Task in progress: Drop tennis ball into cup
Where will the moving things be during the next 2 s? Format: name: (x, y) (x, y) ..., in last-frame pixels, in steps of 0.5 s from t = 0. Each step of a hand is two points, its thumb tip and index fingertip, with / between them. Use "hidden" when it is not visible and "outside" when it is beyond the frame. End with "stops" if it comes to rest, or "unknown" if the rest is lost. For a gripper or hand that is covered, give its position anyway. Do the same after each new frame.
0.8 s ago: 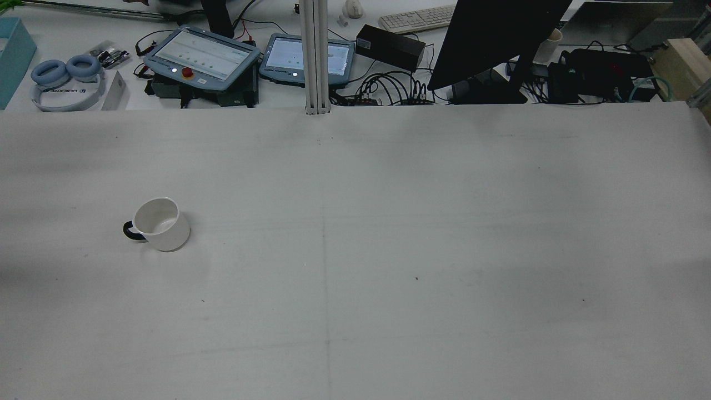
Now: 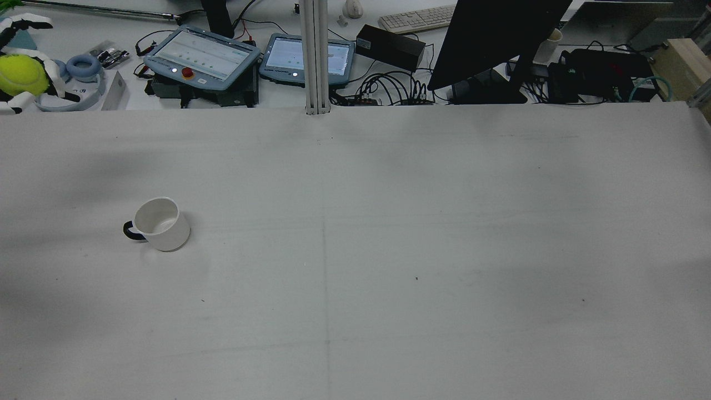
yellow tennis ball: (20, 76) (112, 145) (133, 169) (133, 172) (161, 224)
five-fingered robot hand: (33, 94)/(79, 99) (118, 163)/(154, 160) (144, 188)/(170, 182) (146, 191)/(170, 184) (129, 183)/(153, 177)

